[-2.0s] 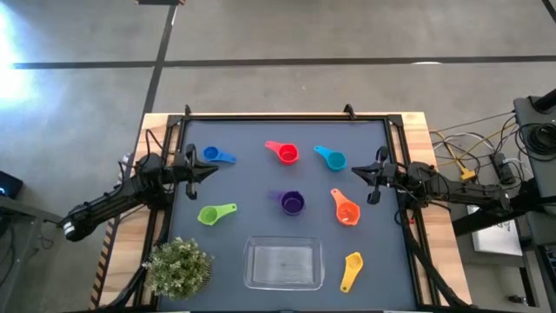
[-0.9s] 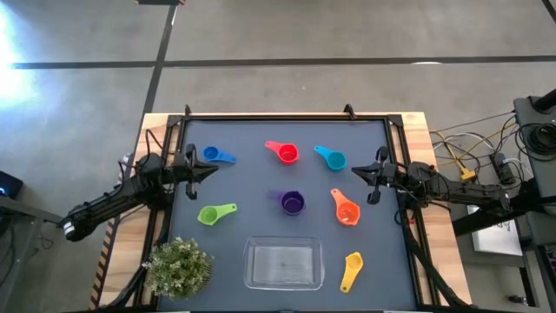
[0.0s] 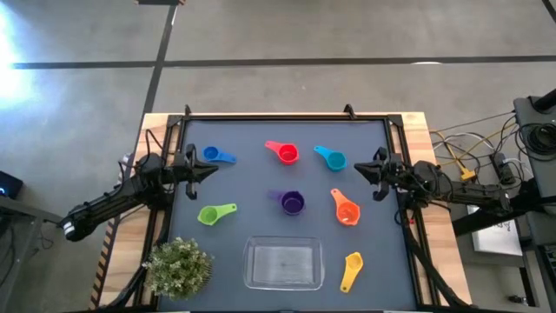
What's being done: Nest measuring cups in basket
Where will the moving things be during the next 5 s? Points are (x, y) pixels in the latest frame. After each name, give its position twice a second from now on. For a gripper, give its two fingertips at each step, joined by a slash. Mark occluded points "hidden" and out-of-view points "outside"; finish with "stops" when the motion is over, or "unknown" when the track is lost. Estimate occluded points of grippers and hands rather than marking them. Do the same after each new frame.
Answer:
orange measuring cup: (346, 209) (346, 209) (346, 209) (346, 209) (346, 209) (346, 209) (346, 208) (345, 208) (341, 204) (326, 198) (304, 200)
robot's right gripper: (351, 168)/(351, 168) (355, 170)/(355, 170) (346, 191)/(346, 191) (344, 199)/(344, 199) (346, 199)/(346, 197) (346, 202)/(349, 196) (349, 203)/(351, 196) (350, 205)/(353, 199) (349, 200)/(349, 200) (330, 189)/(330, 189) (303, 191)/(303, 191)

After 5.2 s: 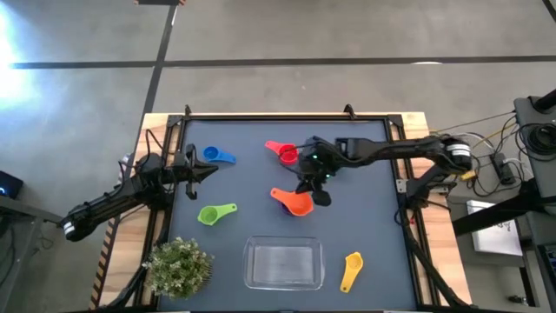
red measuring cup: (284, 152) (284, 152) (284, 152) (284, 152) (284, 152) (284, 152) (287, 164) (290, 179) (293, 191) stops
robot's right gripper: (296, 192)/(296, 192) (292, 186)/(292, 186) (291, 188)/(291, 188) (293, 178)/(291, 173) (295, 164)/(295, 160) (293, 163)/(292, 158) (294, 156)/(294, 155) (296, 175)/(296, 175) (304, 203)/(304, 203) (305, 206)/(302, 202) (307, 203)/(304, 198)

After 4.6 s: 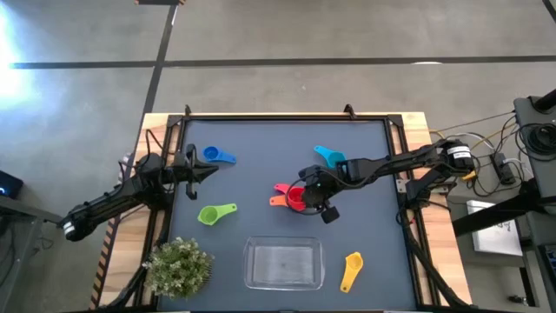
robot's right gripper: (305, 206)/(302, 201) (307, 203)/(305, 198) (305, 197)/(305, 197) (305, 194)/(304, 194) (304, 194)/(304, 193) (304, 189)/(304, 189) (307, 192)/(307, 191) (308, 193)/(306, 190) (306, 188)/(305, 185) (337, 148)/(338, 146) (338, 152)/(344, 146)

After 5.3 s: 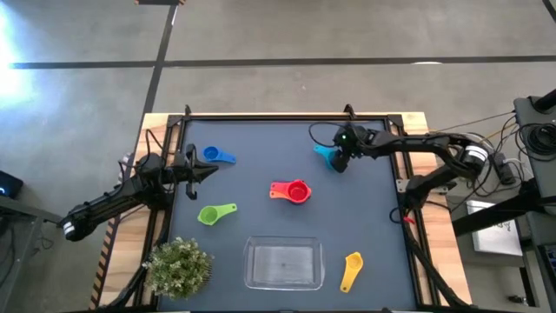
teal measuring cup: (331, 157) (326, 154) (324, 154) (322, 154) (320, 155) (319, 155) (319, 155) (319, 155) (321, 153) (321, 146) (309, 160)
robot's right gripper: (337, 152)/(341, 146) (332, 149)/(332, 149) (333, 152)/(334, 150) (334, 159)/(337, 151) (320, 163)/(321, 154) (327, 158)/(326, 149) (330, 160)/(329, 151) (328, 159)/(327, 151) (324, 162)/(324, 154) (323, 149)/(323, 149) (313, 165)/(313, 165)

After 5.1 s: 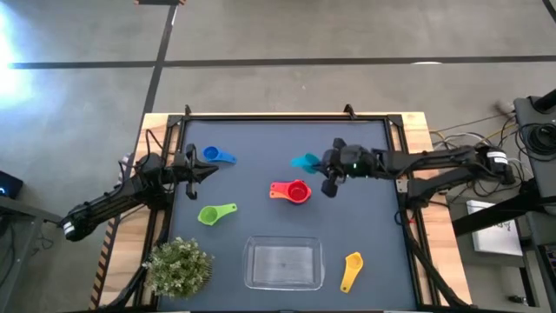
teal measuring cup: (308, 163) (298, 173) (296, 179) (294, 183) (293, 188) stops
robot's right gripper: (312, 166)/(312, 166) (301, 179)/(301, 179) (296, 187)/(296, 187) (295, 192)/(295, 191) (294, 193)/(296, 187) (294, 192)/(295, 187) (311, 198)/(311, 194) (313, 206)/(314, 203) stops

